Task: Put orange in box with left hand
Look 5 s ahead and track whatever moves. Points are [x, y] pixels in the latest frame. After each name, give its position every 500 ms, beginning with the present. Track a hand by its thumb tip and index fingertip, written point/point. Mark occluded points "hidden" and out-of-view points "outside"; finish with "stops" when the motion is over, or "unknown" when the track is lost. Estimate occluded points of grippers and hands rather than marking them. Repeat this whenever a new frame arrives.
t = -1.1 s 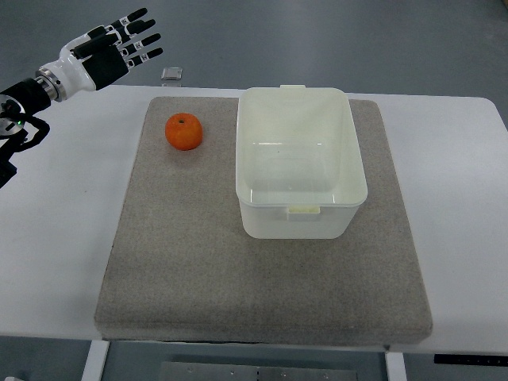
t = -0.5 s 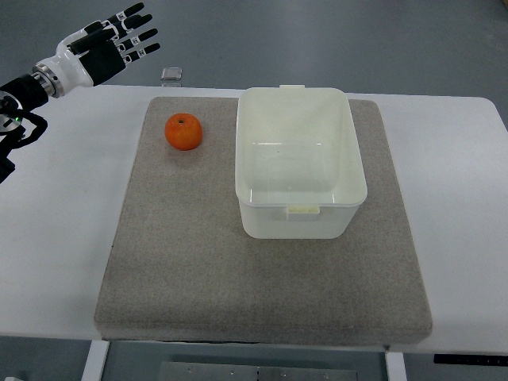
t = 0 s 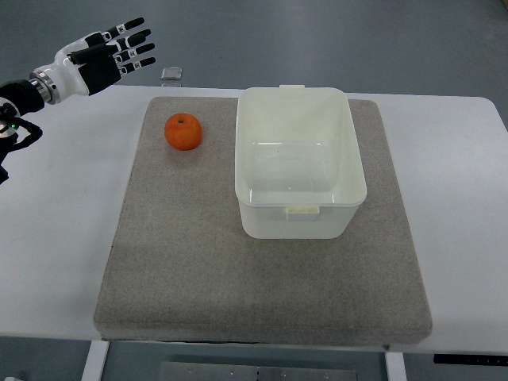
orange: [183, 132] [183, 132] [183, 132] [183, 132] [183, 132] [183, 132] [183, 132] [181, 128] [178, 120] [171, 50] [224, 52]
left robot hand: [116, 48]/[144, 20] [135, 81]/[158, 43] [155, 114]/[172, 66] [159, 140]/[179, 86] [166, 141]/[190, 89] [176, 154]/[203, 106] [177, 156]/[203, 117] [177, 150]/[200, 117] [176, 142]/[197, 109] [170, 79]/[194, 37] [217, 84]/[254, 40]

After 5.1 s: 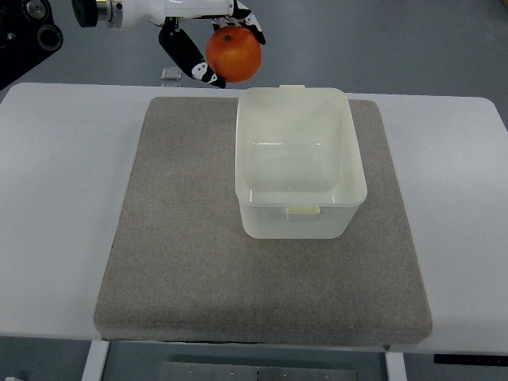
orange: [233, 54] [268, 96] [289, 130] [290, 154] [293, 158] [297, 144] stops
left robot hand: [225, 87]/[264, 43] [256, 125]/[297, 89] [275, 151]/[320, 117] [276, 160]/[328, 120] [281, 160]/[338, 109] [271, 108]/[303, 54] [217, 38]/[211, 0] [133, 26]/[145, 0] [117, 28]/[141, 0] [111, 25]/[137, 0] [111, 23]/[136, 0]

